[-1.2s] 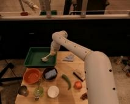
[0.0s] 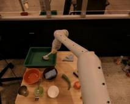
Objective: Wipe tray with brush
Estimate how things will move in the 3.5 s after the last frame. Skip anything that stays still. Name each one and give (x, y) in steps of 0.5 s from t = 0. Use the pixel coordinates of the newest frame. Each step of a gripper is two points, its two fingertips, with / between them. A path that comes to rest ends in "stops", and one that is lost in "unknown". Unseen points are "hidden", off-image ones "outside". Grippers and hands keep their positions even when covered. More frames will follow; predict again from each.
white dish brush: (47, 56) (44, 55) (40, 59) (46, 59) (46, 57) (46, 56) (46, 58) (45, 59)
robot's right gripper: (52, 52)/(52, 52) (49, 51)/(49, 50) (45, 54)/(45, 53) (51, 54)/(51, 53) (53, 52)/(53, 51) (48, 50)/(48, 49) (46, 53)/(45, 52) (49, 54)/(49, 54)

